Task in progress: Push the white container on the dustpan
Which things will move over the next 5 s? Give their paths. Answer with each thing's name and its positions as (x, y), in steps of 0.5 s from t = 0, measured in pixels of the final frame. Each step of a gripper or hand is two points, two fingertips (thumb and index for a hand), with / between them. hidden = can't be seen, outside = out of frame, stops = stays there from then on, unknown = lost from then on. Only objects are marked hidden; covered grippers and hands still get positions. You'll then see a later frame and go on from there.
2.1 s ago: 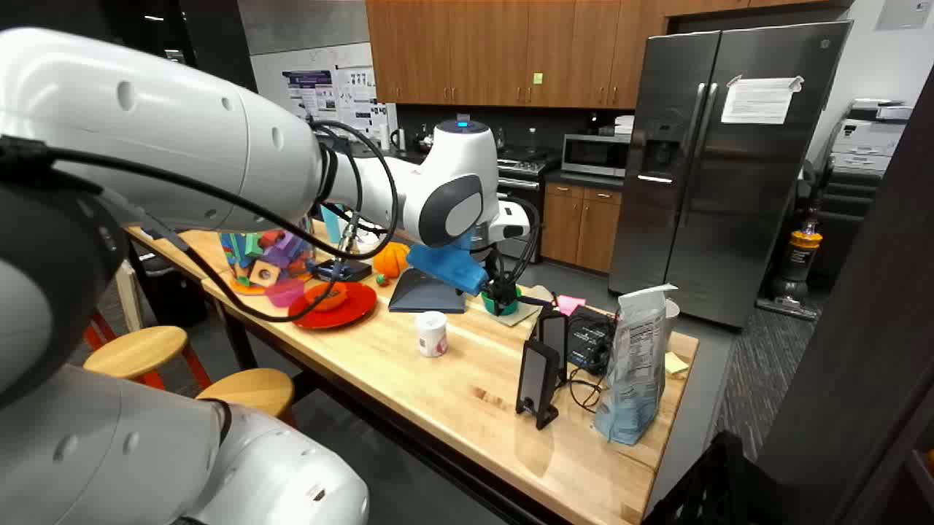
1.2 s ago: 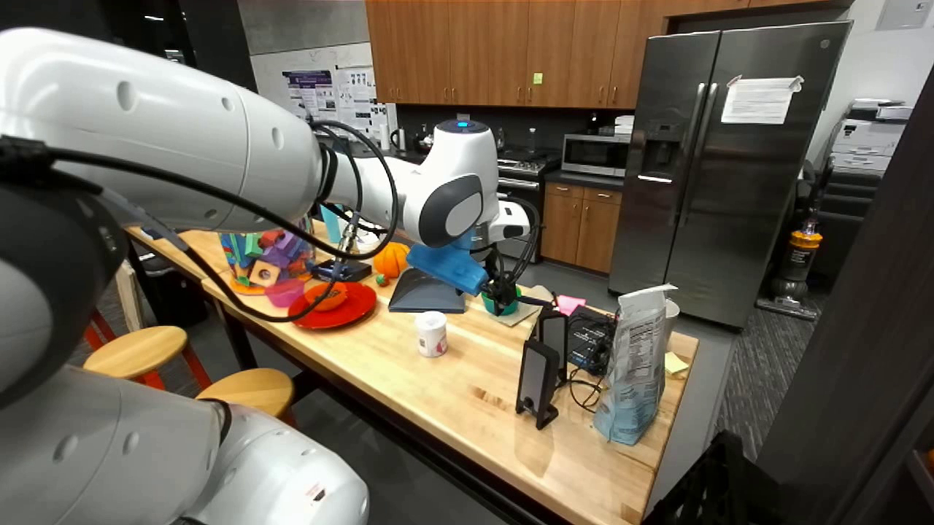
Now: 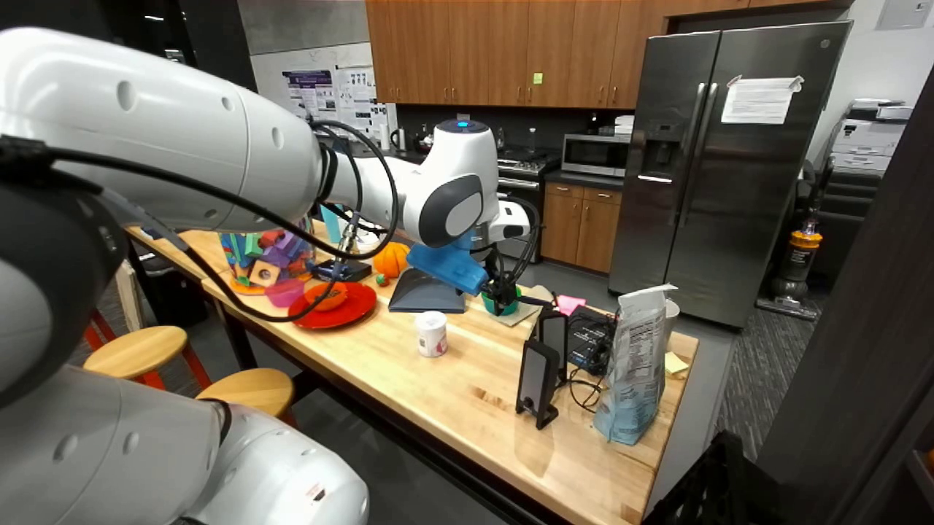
gripper: (498, 313)/(463, 295) (498, 313)/(463, 295) (497, 314)/(460, 297) (495, 320)/(454, 308) (492, 323)/(446, 317) (493, 336)/(447, 335) (493, 363)/(450, 364) (480, 367)/(440, 371) (455, 340)/(417, 347) (456, 315)/(419, 322) (449, 339)/(412, 346)

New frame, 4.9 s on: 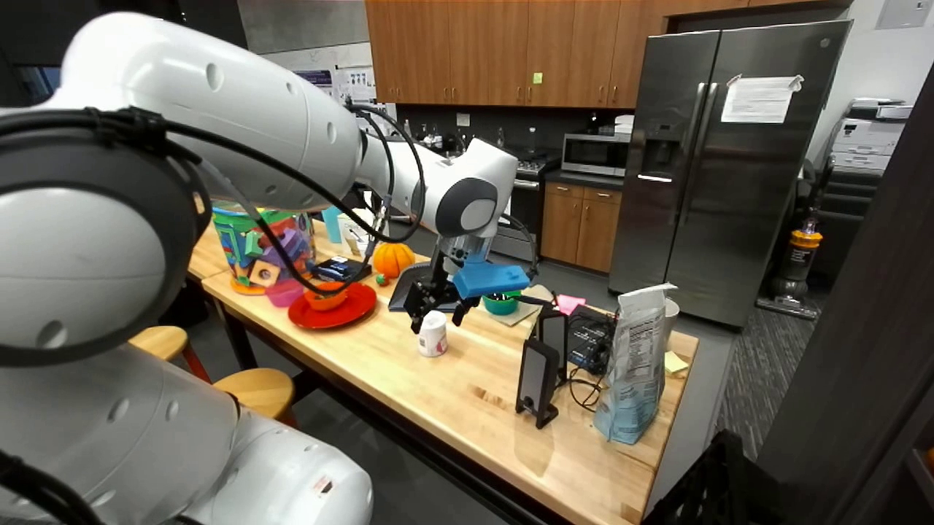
human hand on the left: outside outside outside outside outside outside (741, 22)/(740, 7) (566, 106)/(561, 102) (461, 156)/(454, 159) outside outside
human hand on the right: outside outside outside outside outside outside (711, 299)/(718, 306) (565, 260)/(571, 266) (477, 236)/(483, 242) outside outside
gripper: (453, 326)/(416, 333) (432, 360)/(396, 369) (415, 358)/(381, 371) (419, 364)/(386, 380) (429, 362)/(398, 379) (422, 342)/(388, 357) (410, 345)/(376, 358) (415, 351)/(380, 362) (450, 356)/(414, 364) (432, 342)/(397, 349) (429, 338)/(397, 352)

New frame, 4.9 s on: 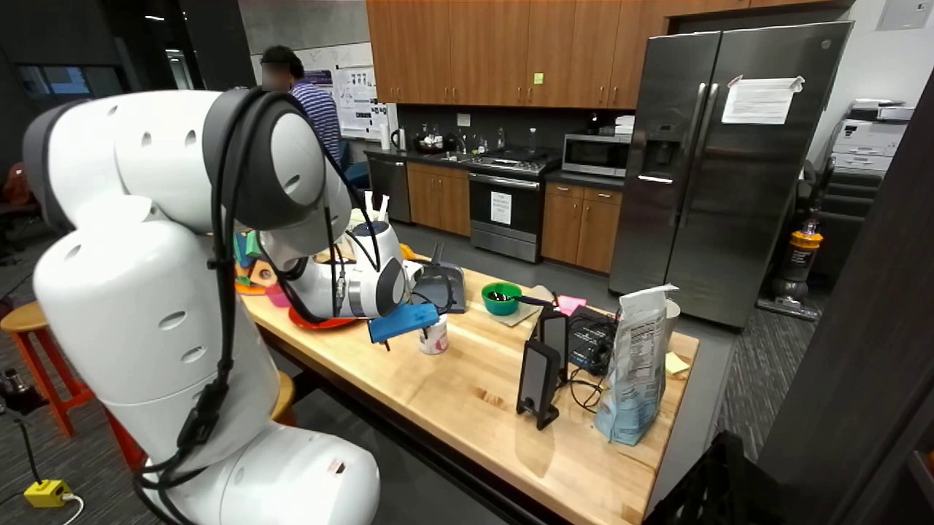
white container: (433, 332) (431, 329) (427, 324) (422, 318) (419, 315) stops
gripper: (424, 337)/(390, 348) (442, 337)/(411, 353) (437, 316)/(407, 332) (427, 289)/(401, 305) (426, 289)/(400, 304) (432, 296)/(403, 310) (422, 322)/(389, 333) (421, 337)/(387, 347) (421, 343)/(388, 354) (425, 341)/(393, 352) (432, 325)/(402, 335)

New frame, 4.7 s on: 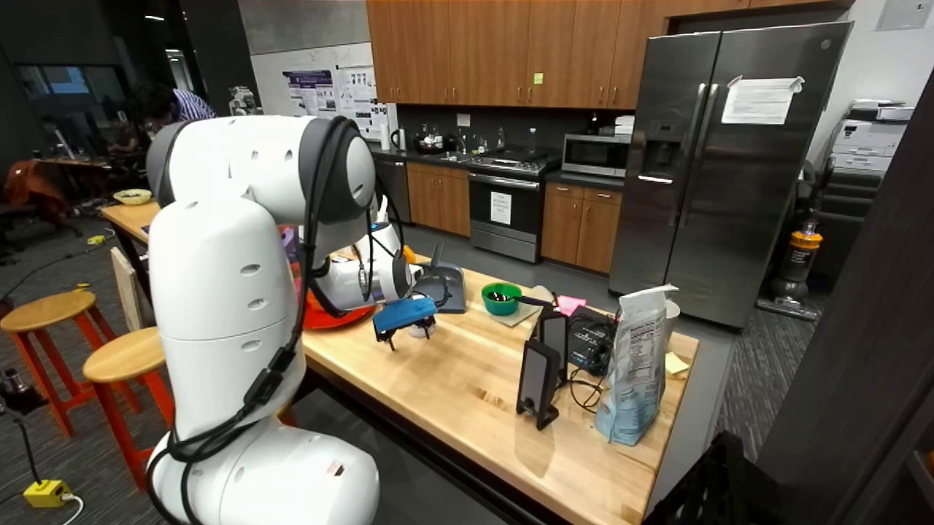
gripper: (427, 337)/(395, 348) (433, 316)/(403, 326) (428, 296)/(401, 306) (427, 290)/(401, 302) (426, 283)/(399, 294) (438, 279)/(409, 290) (425, 306)/(392, 315) (415, 322)/(381, 329) (413, 333)/(378, 340) (410, 335)/(376, 342) (405, 331)/(372, 337)

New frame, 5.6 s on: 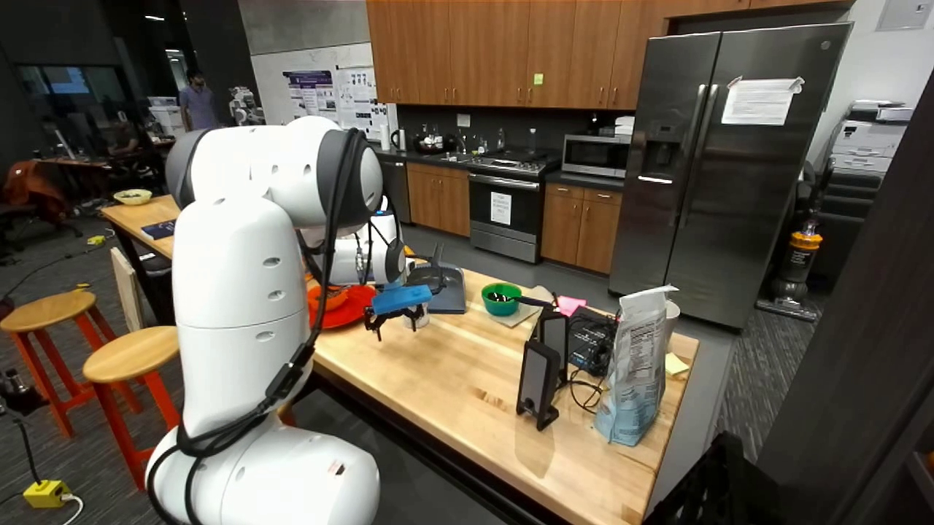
white container: (414, 306) (412, 303) (409, 296) (410, 288) (414, 281) stops
human hand on the left: outside outside (192, 140)/(190, 144) (184, 148)/(182, 153) (191, 159)/(189, 164) (216, 169)/(214, 175) (245, 171)/(244, 176) outside outside (504, 217)/(500, 225) (625, 248)/(623, 258)
human hand on the right: outside outside outside (218, 142)/(220, 146) (232, 150)/(233, 154) (244, 156)/(245, 160) outside outside outside outside outside
gripper: (413, 330)/(382, 339) (421, 312)/(392, 321) (427, 303)/(399, 312) (428, 297)/(402, 306) (438, 286)/(412, 295) (440, 276)/(415, 285) (433, 265)/(407, 275) stops

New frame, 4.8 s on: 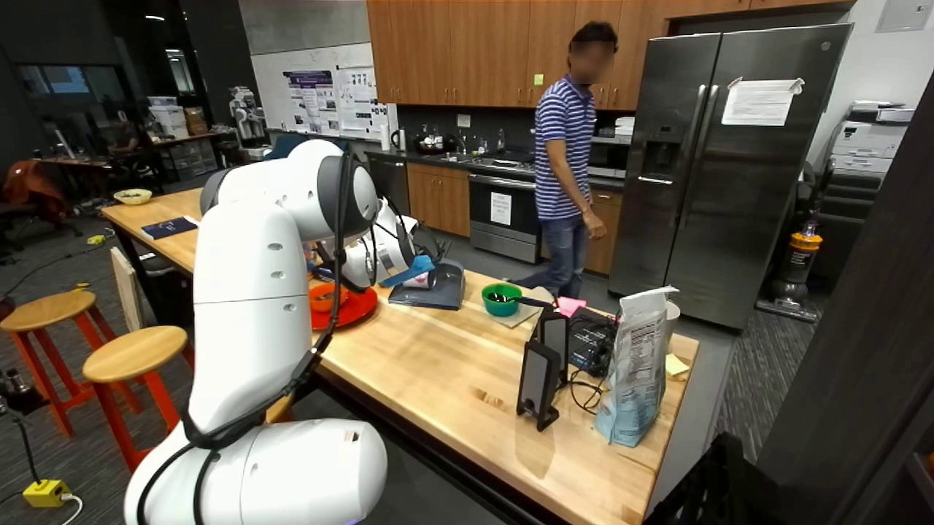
human hand on the left: (604, 230)/(600, 239) (656, 275)/(657, 286) outside outside outside outside outside outside outside outside outside
gripper: (427, 268)/(401, 279) (432, 262)/(406, 273) (432, 251)/(407, 264) (439, 260)/(412, 272) (449, 251)/(421, 264) (447, 252)/(418, 265) (423, 271)/(391, 280) (426, 278)/(392, 283) (433, 266)/(400, 272) (434, 262)/(401, 268) (429, 267)/(395, 274)

